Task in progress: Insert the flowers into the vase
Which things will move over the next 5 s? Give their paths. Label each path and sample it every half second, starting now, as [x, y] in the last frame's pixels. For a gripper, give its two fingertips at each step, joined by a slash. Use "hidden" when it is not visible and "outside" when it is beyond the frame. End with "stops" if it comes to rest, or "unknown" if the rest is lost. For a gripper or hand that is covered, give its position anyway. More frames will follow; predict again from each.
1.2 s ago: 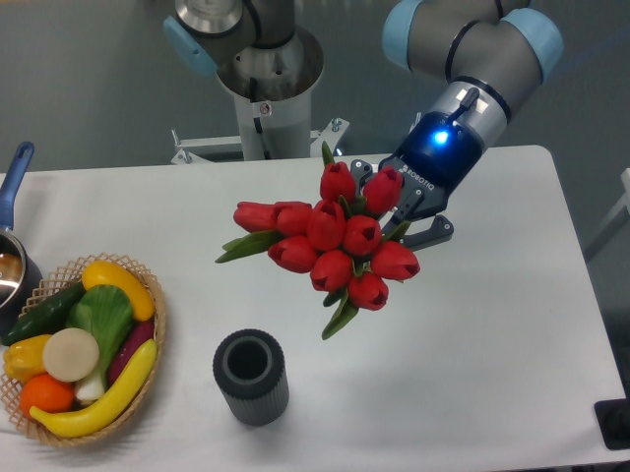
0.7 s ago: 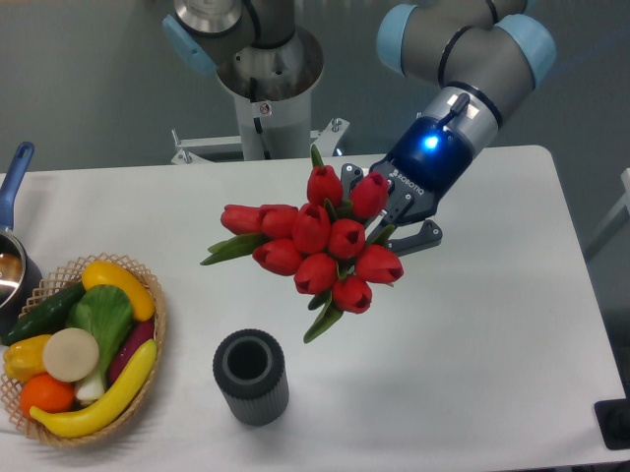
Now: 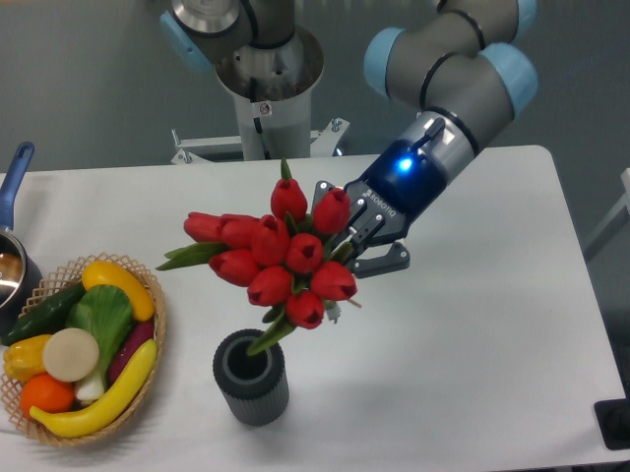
red tulip bouquet: [280, 261] [257, 270] [234, 280] [220, 295] [215, 314] [213, 329] [211, 344] [210, 360] [207, 361] [215, 366] [215, 365]
gripper: [307, 289]/[297, 279] [280, 293]/[271, 282] [251, 311]/[242, 299] [236, 324]/[227, 310] [234, 336]/[226, 323] [241, 353]/[232, 339] [230, 360]/[221, 346] [234, 369]/[226, 355] [235, 370]/[226, 355] [247, 373]/[229, 344] [280, 363]/[242, 310]

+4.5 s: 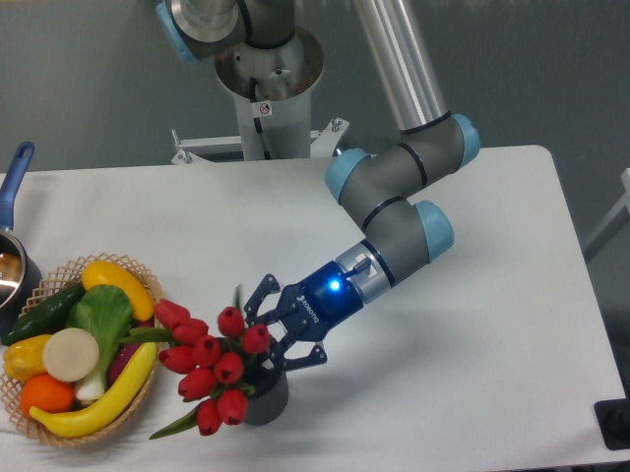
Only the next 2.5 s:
gripper: [247, 373]/[229, 344] [280, 363]/[242, 310] [325, 310]/[279, 265] [403, 274]/[343, 240] [467, 251]/[401, 229] [482, 227]/[433, 201]

